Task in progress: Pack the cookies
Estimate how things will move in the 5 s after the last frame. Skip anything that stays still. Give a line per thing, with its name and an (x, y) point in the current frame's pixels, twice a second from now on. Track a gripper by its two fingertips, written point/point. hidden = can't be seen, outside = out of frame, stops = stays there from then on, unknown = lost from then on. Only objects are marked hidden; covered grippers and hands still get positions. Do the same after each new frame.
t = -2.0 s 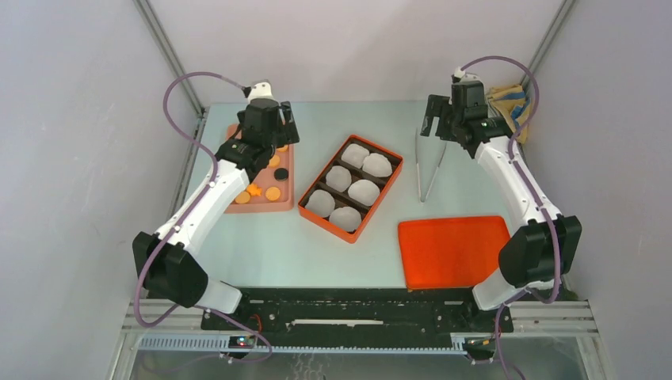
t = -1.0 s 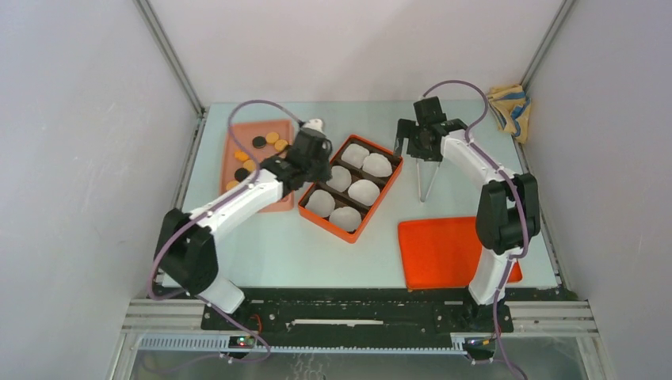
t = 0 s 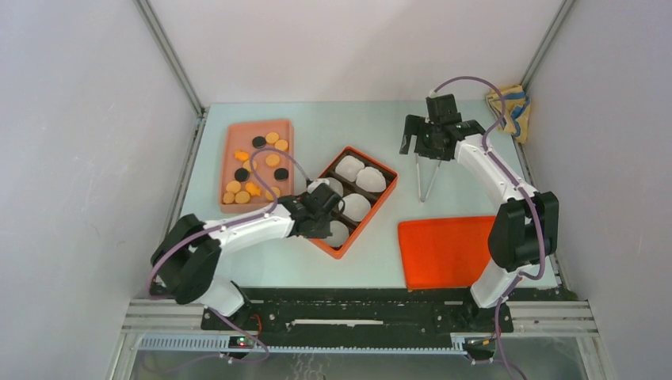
orange box with paper cups: (345, 202) (333, 211) (333, 211) (334, 212) (340, 215) (346, 220) (346, 220) (335, 221) (327, 222) stops
pink cookie tray: (257, 166) (257, 166) (257, 166) (269, 163) (316, 152) (337, 150) stops
black round cookie: (258, 142) (258, 142) hidden hidden hidden (356, 134) stops
yellow round cookie: (250, 165) (250, 165) hidden (265, 162) hidden hidden (330, 144) stops
orange fish-shaped cookie: (253, 190) hidden hidden (267, 187) (294, 167) (308, 159) stops
black round cookie: (242, 174) (242, 174) hidden hidden hidden hidden (316, 143) stops
yellow round cookie: (273, 161) (273, 161) (273, 161) (284, 159) (325, 154) (344, 155) stops
left gripper: (323, 234)/(319, 235) (303, 200)/(297, 201) (290, 161)/(285, 162) (300, 151)/(295, 152) (339, 156)/(334, 157) (336, 174)/(332, 175) (314, 230)/(309, 230) (286, 229)/(281, 229) (281, 220)/(275, 220) (299, 208)/(287, 212) (312, 195)/(299, 200)
right gripper: (402, 153)/(429, 158) (399, 157)/(426, 163) (395, 154)/(423, 160) (393, 153)/(421, 160) (392, 167)/(419, 173) (382, 188)/(408, 190) (386, 186)/(412, 188) (386, 187)/(414, 189) (404, 181)/(435, 189) (411, 171)/(440, 179) (417, 180)/(437, 184)

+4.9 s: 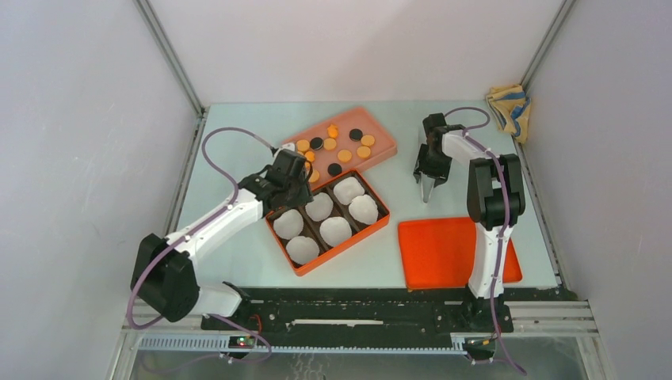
metal tongs: (428, 165) (428, 170) (409, 171) (407, 162) (377, 147) (369, 146) (369, 149) (369, 151) (363, 159) (337, 217) (322, 236)
black round cookie: (356, 134) (356, 134) (356, 134) (356, 134) (356, 134) (356, 134) (356, 134) (358, 135) (346, 138) (307, 201) (294, 224)
left gripper: (310, 198)/(297, 204) (327, 171)/(315, 177) (349, 158)/(337, 163) (343, 155)/(332, 161) (319, 161)/(307, 167) (311, 173)/(300, 178) (309, 177)/(297, 181) (307, 179)/(295, 183) (292, 174)/(281, 179) (281, 171)/(269, 178) (277, 173)/(265, 180)
right gripper: (417, 180)/(437, 184) (420, 186)/(437, 188) (408, 177)/(419, 171) (405, 172)/(417, 167) (377, 157)/(388, 151) (369, 155)/(380, 149) (368, 160)/(380, 153) (369, 162)/(381, 156) (367, 171)/(377, 163) (345, 226)/(350, 216) (328, 244)/(333, 233)

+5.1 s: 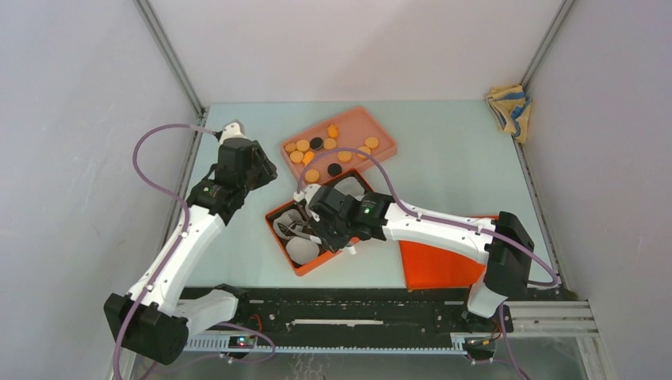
metal tongs: (319, 236) (316, 234) (314, 231) (314, 233) (316, 233) (311, 221) (321, 188) (339, 160) (344, 162) stops
right gripper: (324, 244)/(330, 233) (322, 242)/(327, 232) (320, 241)/(325, 230) (320, 242)/(325, 231) (321, 242)/(327, 230) (317, 231)/(324, 218) (324, 199)/(334, 188) (337, 171)/(350, 162) (343, 172)/(355, 164) stops

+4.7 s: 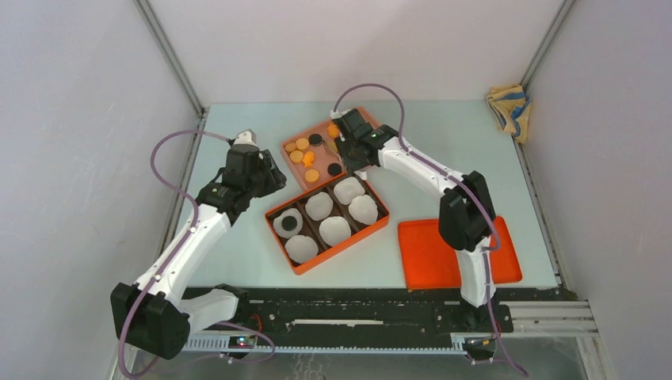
metal tongs: (344, 158) (343, 170) (343, 230) (339, 255) (335, 257) (330, 234) (327, 193) (328, 172) (330, 169) (343, 173) (345, 194)
yellow round cookie: (331, 145) (322, 150) (314, 215) (308, 243) (303, 248) stops
orange fish-shaped cookie: (309, 158) (309, 158) (309, 158) (309, 158) (309, 158) (309, 158) (309, 158) (311, 156) (313, 154) (322, 165) (323, 171)
right gripper: (346, 168)/(356, 161) (346, 181)/(356, 173) (348, 239)/(354, 229) (345, 262)/(349, 251) (340, 263)/(345, 252) (336, 243)/(343, 230) (331, 202)/(341, 191) (329, 180)/(340, 170) (331, 177)/(340, 168) (345, 181)/(354, 173) (347, 203)/(356, 194)

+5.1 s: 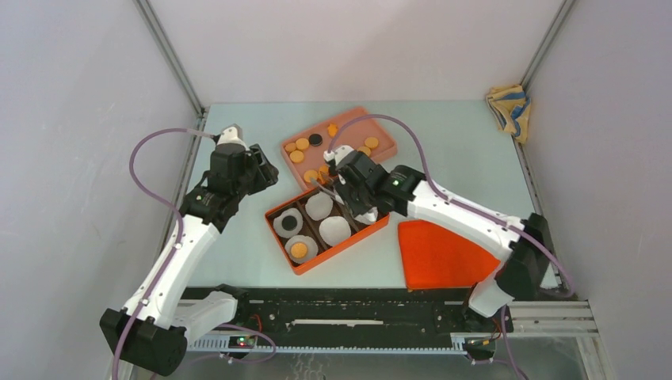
metal tongs: (345, 199) (336, 164) (333, 154) (331, 153) (339, 157) (349, 168) (345, 230) (345, 227) (345, 218) (345, 217) (348, 201)
black round cookie: (315, 139) (315, 138) (316, 137) (317, 136) (325, 139) (327, 143) (317, 213) (321, 210) (324, 202) (321, 205) (319, 207)
right gripper: (348, 209)/(357, 199) (336, 174)/(348, 165) (333, 166)/(345, 157) (332, 163)/(343, 156) (341, 167)/(351, 161) (354, 181)/(364, 174) (352, 240)/(359, 231) (351, 237)/(358, 228) (351, 228)/(358, 219) (349, 227)/(358, 215) (351, 213)/(361, 202)

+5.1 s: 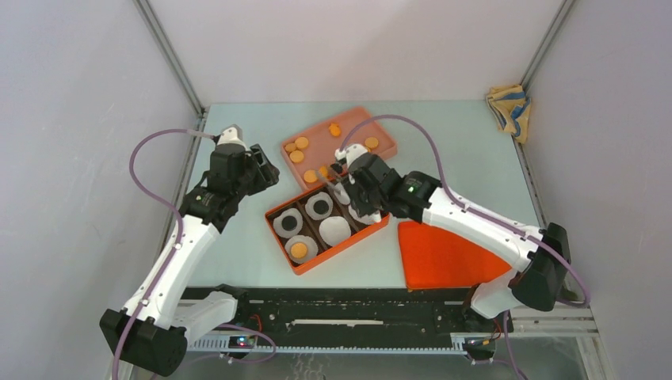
metal tongs: (350, 195) (357, 162) (359, 165) (359, 163) (359, 157) (356, 198) (355, 232) (354, 237) (345, 207) (334, 178) (323, 171)
yellow round cookie: hidden hidden (349, 154) (349, 152) (348, 146) (338, 182) (336, 219) (337, 228) stops
right gripper: (352, 207)/(362, 196) (357, 175)/(370, 166) (359, 175)/(372, 167) (360, 173)/(370, 166) (361, 168)/(372, 161) (360, 209)/(369, 201) (360, 242)/(368, 233) (359, 246)/(369, 236) (350, 219)/(361, 207) (336, 190)/(348, 180) (321, 180)/(334, 172)

